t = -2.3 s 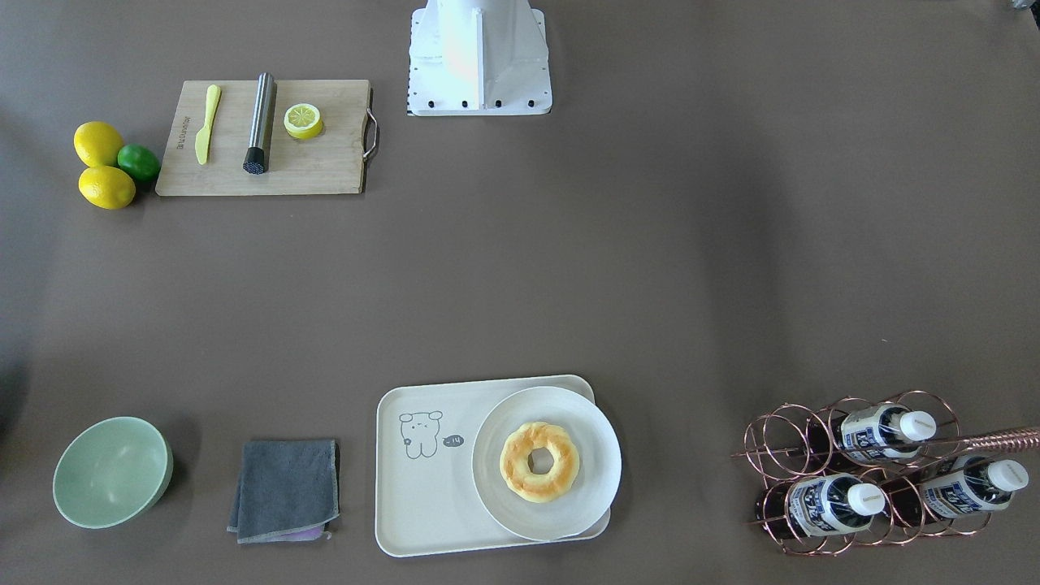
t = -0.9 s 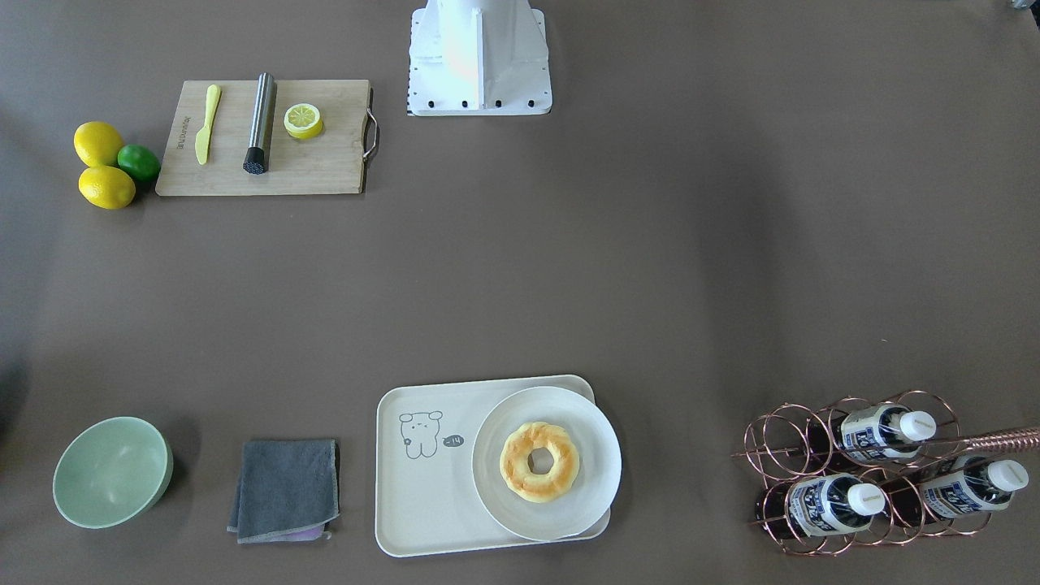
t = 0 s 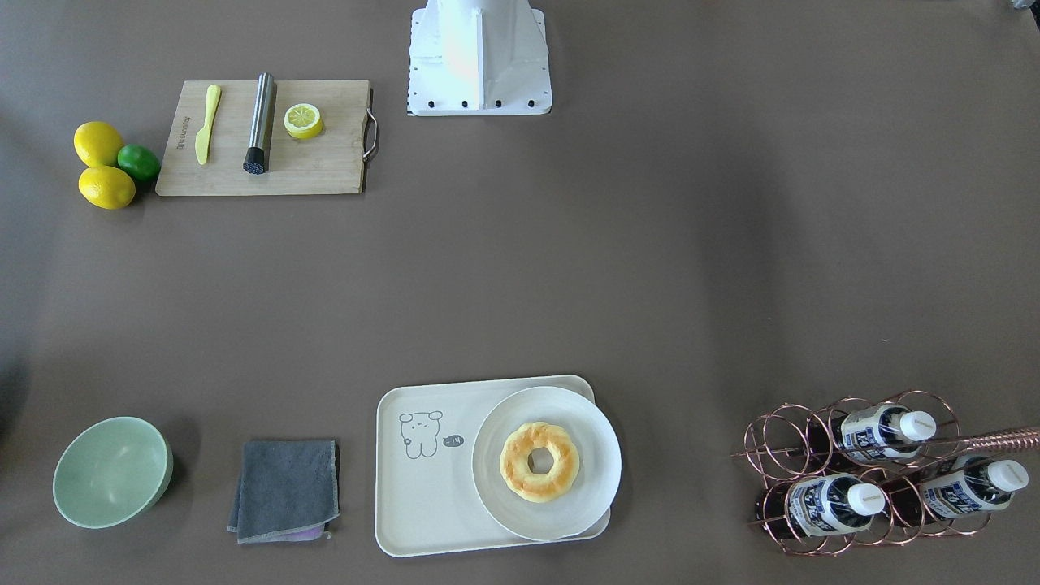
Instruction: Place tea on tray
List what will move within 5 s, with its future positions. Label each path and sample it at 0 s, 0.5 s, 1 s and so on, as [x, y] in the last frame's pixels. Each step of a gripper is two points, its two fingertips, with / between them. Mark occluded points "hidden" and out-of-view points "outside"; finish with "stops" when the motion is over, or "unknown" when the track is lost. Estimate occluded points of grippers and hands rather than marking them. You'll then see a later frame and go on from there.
robot's left gripper: outside outside outside outside outside outside/[985, 277] [988, 303]/[907, 279] [973, 324]/[889, 298] [929, 338]/[850, 323] [933, 370]/[853, 360] [956, 397]/[881, 392]

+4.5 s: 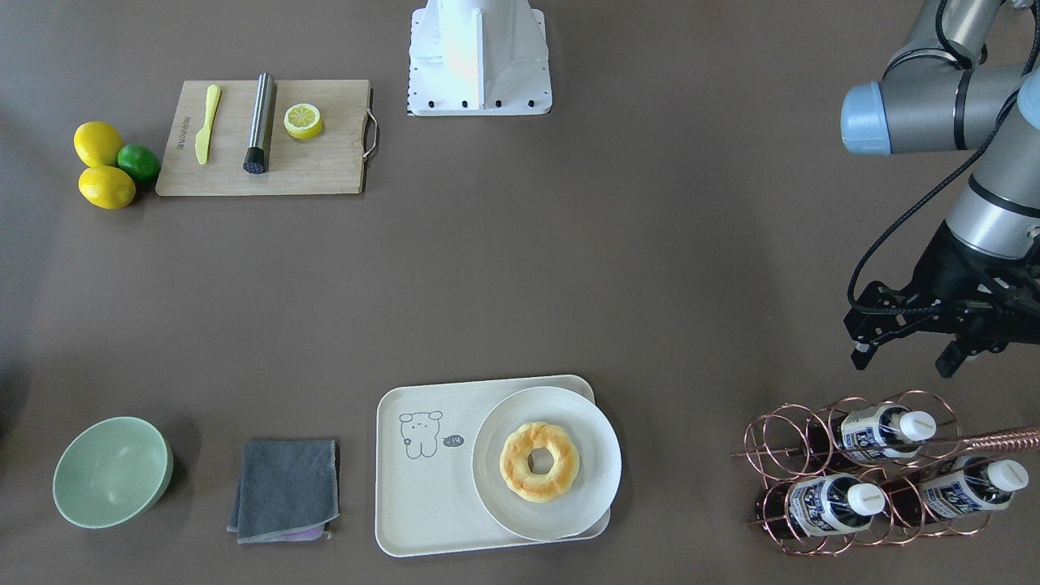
tea bottle with white cap: [868, 432] [868, 432] [868, 432] [868, 432] [868, 432] [868, 432] [868, 432] [898, 413] [934, 390] [833, 348] [731, 306]
robot's left gripper: [936, 372]/[856, 363] [954, 400]/[883, 395] [951, 417]/[888, 413] [949, 430]/[890, 427] [947, 436]/[889, 432] [936, 437]/[893, 434] [926, 434]/[898, 432] [975, 433]/[944, 430] outside/[1008, 375] [1021, 300]/[988, 296] [828, 268]/[801, 265]

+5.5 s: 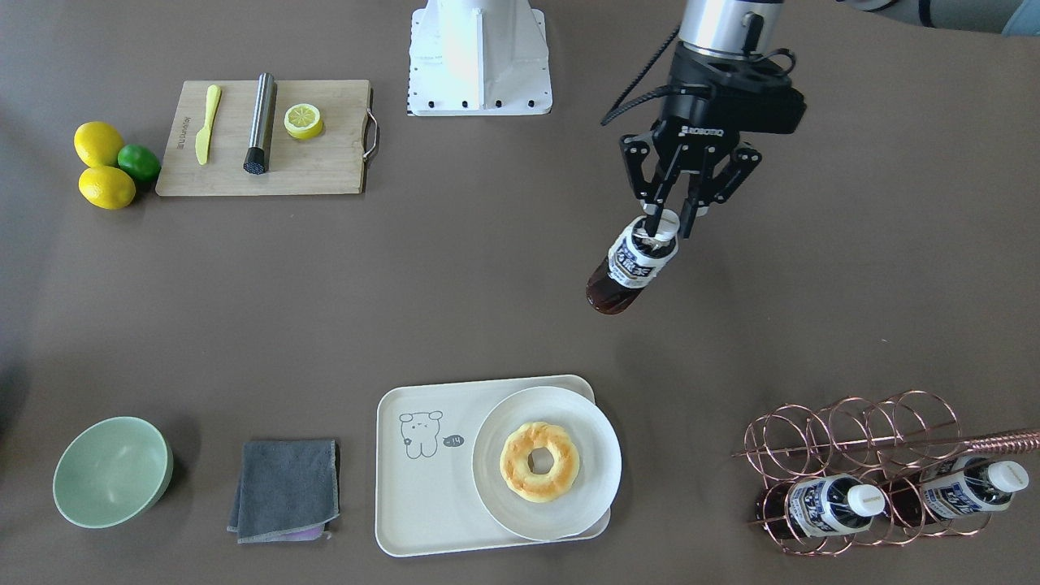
tea bottle with white cap: [632, 265] [509, 233] [488, 232] [475, 232] [480, 233] stops
robot's left gripper: [671, 233]/[644, 231] [535, 197]/[508, 196] [492, 191]/[467, 189] [489, 197]/[465, 196] [493, 201]/[469, 200] [499, 204]/[473, 204] [512, 191]/[446, 188] [554, 192]/[481, 188] [717, 235]/[636, 238] [938, 265]/[855, 278] outside
robot's right gripper: outside outside outside outside outside outside outside outside outside outside [198, 232]/[120, 241]

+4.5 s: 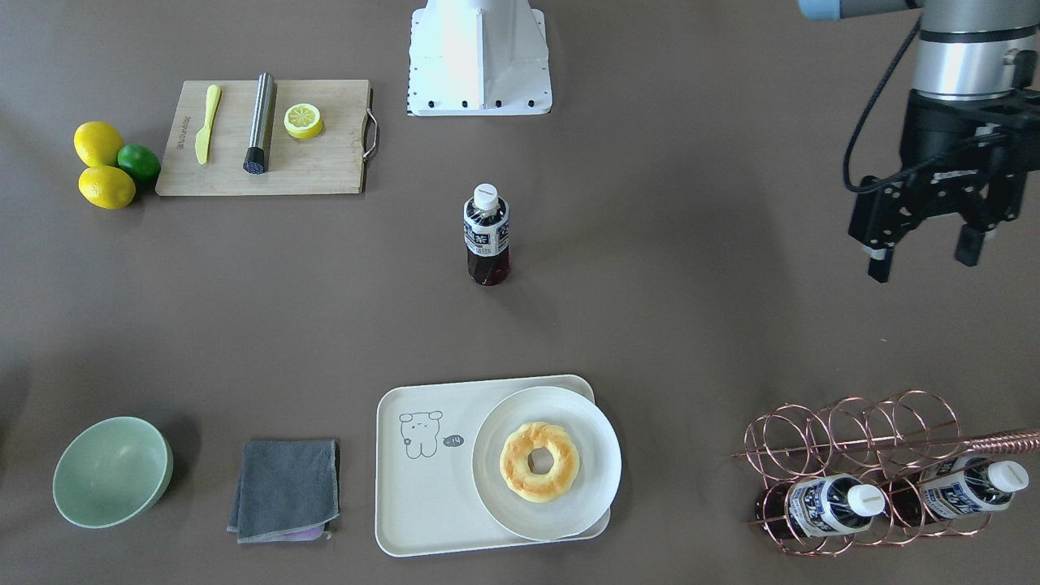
tea bottle with white cap: [486, 237] [486, 237] [486, 237] [486, 237] [486, 237] [486, 237] [486, 237] [486, 237] [486, 237] [486, 237] [456, 310]
robot's left gripper: [959, 265]/[877, 279] outside outside outside stops
robot's right gripper: outside [223, 229]/[146, 238] [394, 190]/[322, 195] [467, 158]/[395, 158] [513, 176]/[445, 181] [520, 203]/[457, 207] [514, 203]/[462, 206] [507, 207]/[467, 209] [498, 210]/[471, 211] [501, 204]/[476, 204] [457, 241]/[429, 241]

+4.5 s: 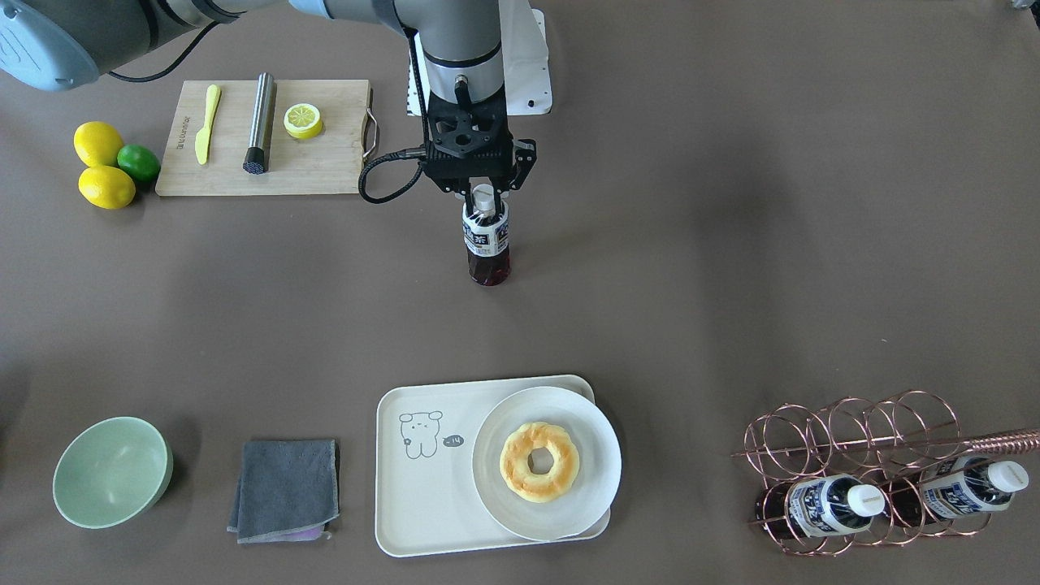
tea bottle with white cap: [486, 237] [453, 317] [420, 396] [389, 471] [400, 463] [412, 456] stops
robot's right gripper: [501, 203]/[476, 204] [450, 250]/[421, 250] [395, 398]/[363, 397] [386, 466]/[354, 465] [408, 455]/[377, 455] [414, 451]/[384, 452] [413, 449]/[379, 451] [446, 436]/[361, 438] [417, 333]/[329, 333] [270, 241]/[180, 233] [38, 240]/outside

